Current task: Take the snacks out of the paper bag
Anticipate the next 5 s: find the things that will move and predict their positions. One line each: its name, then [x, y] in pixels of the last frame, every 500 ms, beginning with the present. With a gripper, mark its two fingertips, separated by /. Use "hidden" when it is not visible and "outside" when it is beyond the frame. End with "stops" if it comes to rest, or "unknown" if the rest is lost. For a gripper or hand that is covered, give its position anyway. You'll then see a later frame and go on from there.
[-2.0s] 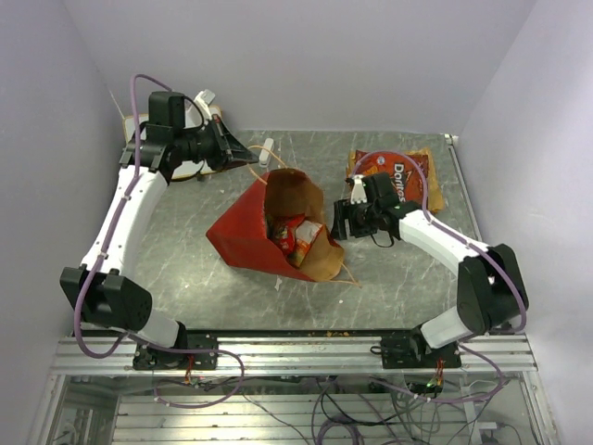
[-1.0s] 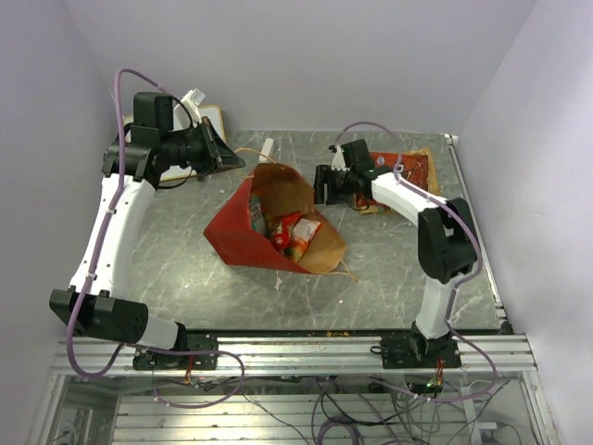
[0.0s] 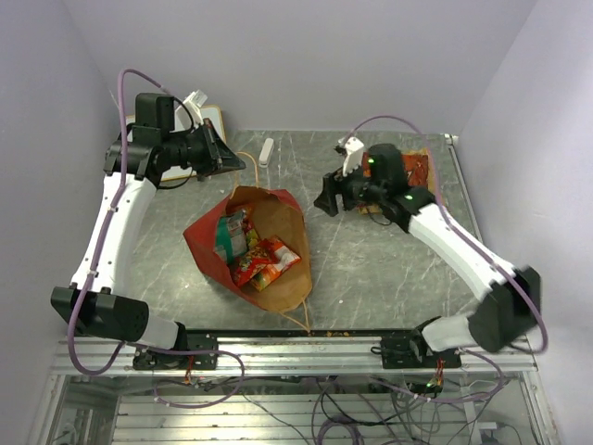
small red snack packet: [251, 263] [251, 263] [251, 263] [253, 262] [256, 257] [273, 225] [330, 154] [396, 124] [412, 151] [407, 170] [402, 179]
robot's right gripper: [315, 203]/[332, 191] [264, 273]/[258, 236] [265, 278]/[256, 251] [262, 264]/[260, 257] [268, 252]/[268, 251] [289, 227]/[289, 226] [363, 141]/[364, 140] [415, 140]/[417, 140] [421, 168]/[422, 168] [410, 181]/[411, 182] [397, 185]/[398, 185]

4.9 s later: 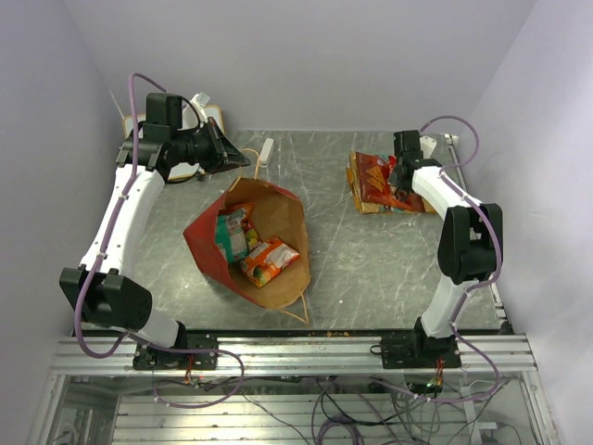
teal snack pouch: [231, 235] [229, 237] [228, 238] [227, 239] [227, 239] [227, 240] [226, 240] [226, 242] [237, 244] [258, 247] [291, 229]
robot's left gripper: [250, 161]/[250, 161] [248, 164]/[248, 164] [247, 168]/[247, 168] [248, 172]/[248, 172] [249, 171]/[249, 171] [249, 172]/[249, 172] [248, 175]/[248, 175] [248, 178]/[248, 178] stops
robot's right gripper: [398, 185]/[399, 186] [389, 168]/[407, 175] [329, 191]/[347, 183] [260, 256]/[262, 228] [235, 242]/[252, 216] [226, 232]/[254, 214] [210, 229]/[239, 216] [226, 226]/[230, 224] [238, 225]/[239, 224] [262, 231]/[264, 230] [301, 210]/[302, 208]

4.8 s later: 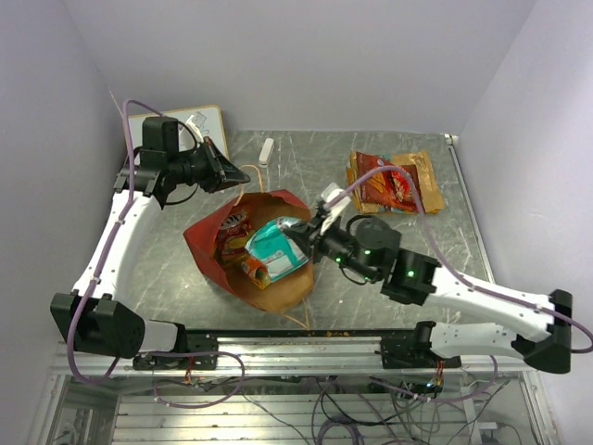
small red snack packet: [403, 183] [403, 183] hidden hidden [412, 184] [416, 189] [420, 191] stops
teal snack pouch: [277, 248] [322, 187] [387, 173] [388, 174] [384, 177] [384, 179] [388, 180] stops
robot's right gripper: [286, 228]/[287, 226] [339, 170]/[341, 169] [400, 153]/[402, 153] [392, 151]/[393, 151] [392, 160]/[393, 160] [393, 163]/[395, 163] [390, 147]/[408, 151] [324, 183]/[342, 175] [272, 286]/[270, 258] [270, 298]/[261, 276] [270, 293]/[260, 274]

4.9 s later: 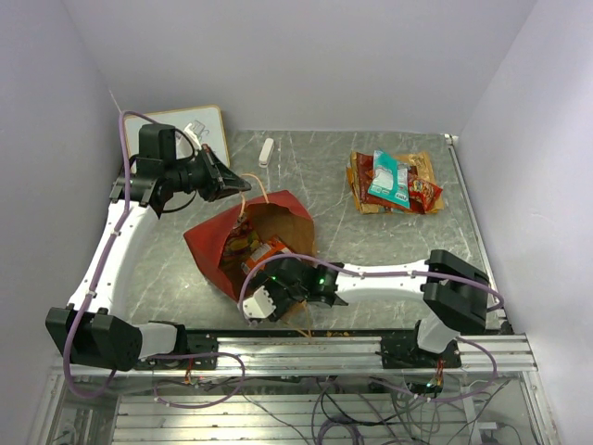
small red snack packet: [423, 192] [423, 192] [423, 192] [423, 192] [423, 192] [423, 192] [423, 192] hidden hidden [433, 190] [438, 189]
orange and white snack packet: [269, 262] [267, 260] [274, 261] hidden [320, 229] [353, 188] [368, 180] [403, 160] [399, 159] [397, 167] [401, 174]
robot's right gripper: [272, 294]/[261, 274] [263, 280]/[257, 269] [258, 268]/[258, 267] [276, 264]/[276, 262] [331, 213]/[332, 212] [373, 166]/[374, 166] [378, 153]/[379, 152] [413, 150]/[414, 150] [402, 153]/[403, 152] [389, 159]/[390, 159] [379, 167]/[386, 164]

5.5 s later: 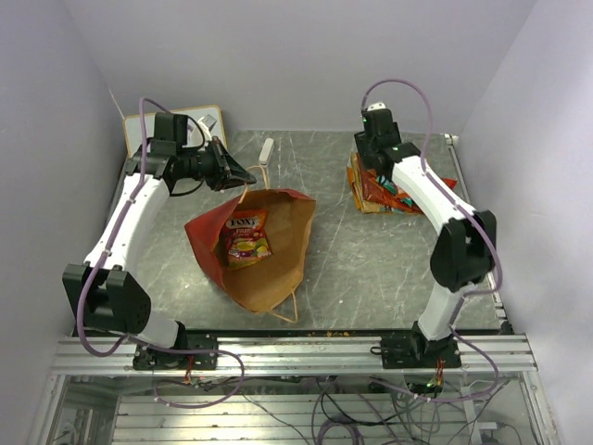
Fox's fruit candy packet: [246, 238] [247, 239] [247, 240] [247, 240] [247, 240] hidden [243, 239] [244, 239] [258, 260] [262, 277] [273, 281]
robot's left gripper: [255, 179]/[255, 179] [254, 183]/[254, 183] [253, 187]/[253, 187] [252, 189]/[252, 189] [251, 196]/[251, 196] [251, 200]/[251, 200] [251, 200]/[251, 200] [250, 193]/[250, 193] stops
robot's right gripper: [372, 160]/[392, 155] [329, 216]/[349, 212] [314, 236]/[326, 220] [252, 297]/[253, 274] [248, 272]/[254, 247] [253, 266]/[256, 240] [249, 255]/[250, 246] [248, 253]/[248, 252] [257, 265]/[257, 264] [266, 271]/[266, 270] [273, 262]/[273, 261]

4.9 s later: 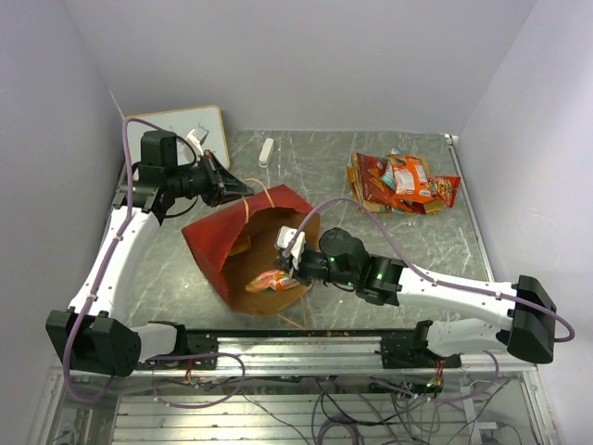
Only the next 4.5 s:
Fox's fruit candy packet: [273, 281] [269, 285] [266, 282] [265, 281] [265, 280] [266, 282] [265, 284] [271, 273] [279, 254] [309, 182]
robot's right gripper: [273, 264]/[274, 263] [268, 268]/[268, 266] [286, 308]/[284, 291] [285, 304]/[281, 288] [282, 301]/[279, 287] [280, 293]/[280, 290] [282, 292]/[282, 289] [292, 287]/[292, 284] [302, 266]/[302, 262] [328, 194]/[331, 191]

